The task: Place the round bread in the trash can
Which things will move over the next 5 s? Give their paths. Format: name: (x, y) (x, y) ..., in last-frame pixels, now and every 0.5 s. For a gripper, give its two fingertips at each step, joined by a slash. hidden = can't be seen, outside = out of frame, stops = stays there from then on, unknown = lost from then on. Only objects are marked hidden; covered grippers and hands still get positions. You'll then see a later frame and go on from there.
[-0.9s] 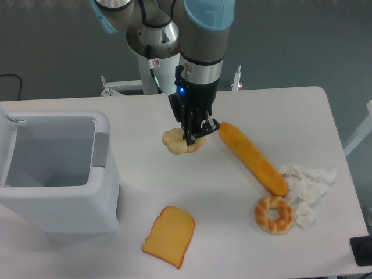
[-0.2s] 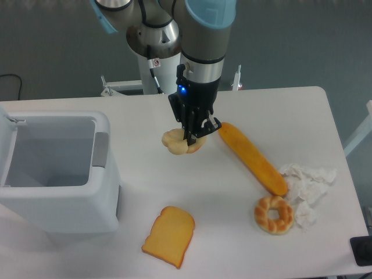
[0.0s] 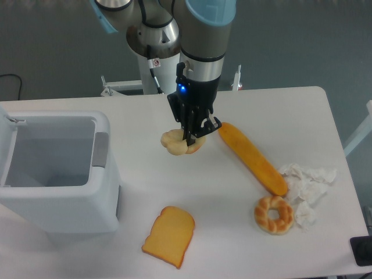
gripper: (188, 142)/(188, 142) (189, 142)/(189, 142) (183, 144)/(183, 144) (181, 146)/(181, 146) (180, 145)/(180, 145) (187, 141)/(187, 141) (184, 142)/(184, 142) (182, 141)/(182, 141) (187, 142)/(187, 142) stops

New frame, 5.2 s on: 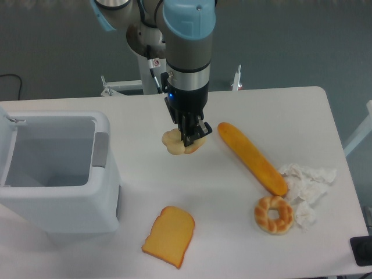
round knotted bread roll: (183, 142) (181, 138) (163, 142) (145, 146) (108, 138) (65, 139) (51, 148) (58, 162) (64, 173) hidden hidden
gripper: (187, 142)/(187, 142) (187, 138)/(187, 138) (173, 142)/(173, 142) (159, 146)/(159, 146) (123, 133)/(123, 133) (70, 137)/(69, 137) (54, 145)/(46, 138) (66, 153)/(38, 130) (57, 151)/(30, 128) (59, 153)/(33, 130) (117, 155)/(80, 131)

